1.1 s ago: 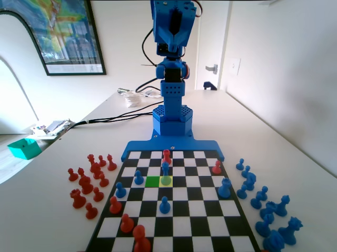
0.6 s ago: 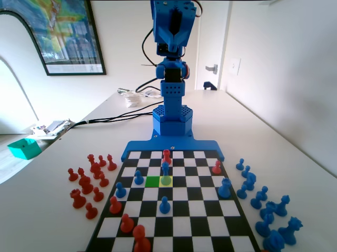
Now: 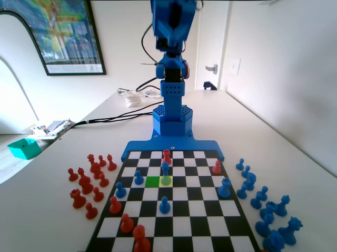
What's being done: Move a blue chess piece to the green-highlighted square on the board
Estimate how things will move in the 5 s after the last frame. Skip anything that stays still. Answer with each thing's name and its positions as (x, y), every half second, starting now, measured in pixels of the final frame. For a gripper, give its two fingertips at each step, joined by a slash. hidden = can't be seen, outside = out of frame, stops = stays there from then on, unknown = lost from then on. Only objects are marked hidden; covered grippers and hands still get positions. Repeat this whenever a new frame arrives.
blue chess king: (166, 175) (166, 175) (166, 175) (166, 175) (166, 175) (166, 175) (166, 175) (166, 175) (164, 173) (156, 171) (152, 170)
gripper: (178, 62)/(178, 62) (162, 67)/(162, 67) (143, 123)/(134, 123) (152, 153)/(140, 153) (161, 172)/(148, 172) (170, 179)/(157, 179) (172, 182)/(159, 183) (171, 182)/(163, 183) (171, 180)/(168, 181) (159, 177)/(156, 177) (157, 177)/(154, 177)

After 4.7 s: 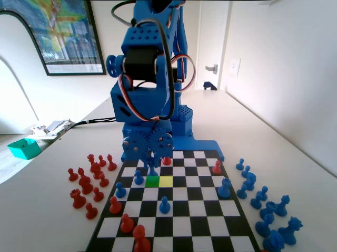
gripper: (157, 178)/(154, 178) (157, 177)/(154, 177) (156, 177)/(153, 178) (156, 179)/(152, 180) (156, 178)/(142, 179) (158, 153)/(150, 154) (170, 101)/(169, 101) (179, 86)/(179, 86) (180, 76)/(180, 76) (180, 65)/(179, 65) (178, 66)/(177, 65)

